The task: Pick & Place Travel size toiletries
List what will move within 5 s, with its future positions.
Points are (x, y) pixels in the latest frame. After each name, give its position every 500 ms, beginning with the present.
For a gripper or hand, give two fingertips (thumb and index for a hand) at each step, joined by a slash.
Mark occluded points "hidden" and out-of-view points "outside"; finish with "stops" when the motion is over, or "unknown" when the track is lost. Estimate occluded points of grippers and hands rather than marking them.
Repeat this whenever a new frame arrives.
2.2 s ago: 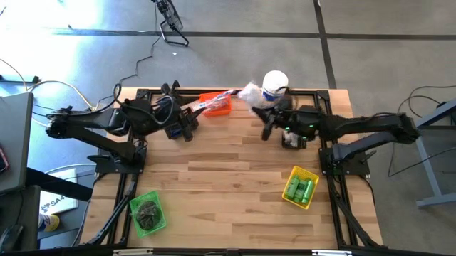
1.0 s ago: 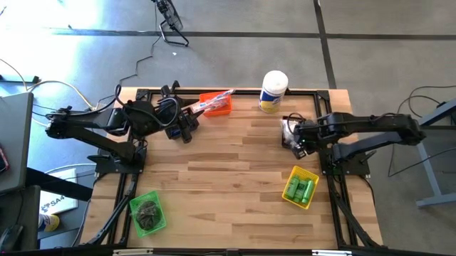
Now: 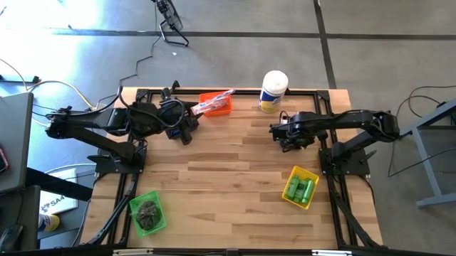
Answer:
robot's left gripper: (199, 103)/(203, 112) (196, 103)/(200, 112) (194, 102)/(198, 111) (193, 103)/(197, 112) (193, 104)/(197, 113) (196, 111)/(199, 119) (200, 129)/(200, 130) (198, 136)/(198, 137) (201, 143)/(201, 144) (200, 154)/(200, 155) (189, 153)/(189, 153)
robot's right gripper: (302, 143)/(305, 142) (303, 143)/(311, 139) (301, 138)/(305, 136) (281, 125)/(284, 124) (270, 102)/(271, 99) (268, 105)/(269, 103) (266, 116)/(266, 115) (267, 112)/(267, 112) (266, 124)/(266, 124) (264, 131)/(264, 131) (264, 130)/(264, 130)

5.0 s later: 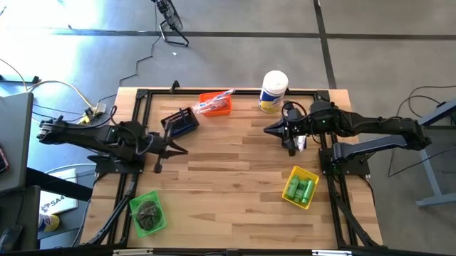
robot's left gripper: (189, 153)/(189, 153) (181, 152)/(181, 153) (176, 152)/(175, 153) (170, 151)/(170, 152) (169, 154)/(169, 155) (174, 157)/(174, 158) (181, 151)/(181, 152) (181, 153)/(181, 154) (181, 158)/(180, 159) stops
robot's right gripper: (264, 130)/(264, 130) (264, 130)/(264, 130) (264, 131)/(264, 130) (264, 131)/(264, 130) (263, 129)/(263, 129) (263, 127)/(263, 127) (263, 128)/(263, 128) (266, 127)/(266, 127) (273, 125)/(273, 125) (267, 132)/(267, 131) (283, 135)/(283, 135)

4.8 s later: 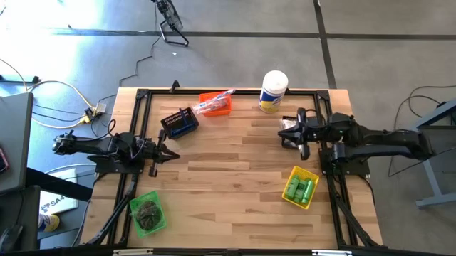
robot's right gripper: (277, 133)/(277, 133) (287, 137)/(287, 137) (292, 138)/(292, 138) (296, 140)/(296, 140) (295, 140)/(295, 140) (286, 144)/(286, 144) stops

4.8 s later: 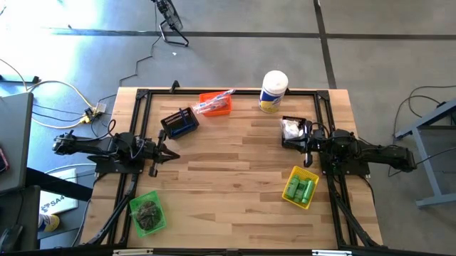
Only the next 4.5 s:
human hand: outside (1, 234)/(14, 228) (1, 230)/(12, 223) (3, 223)/(12, 217) (5, 223)/(15, 218) stops

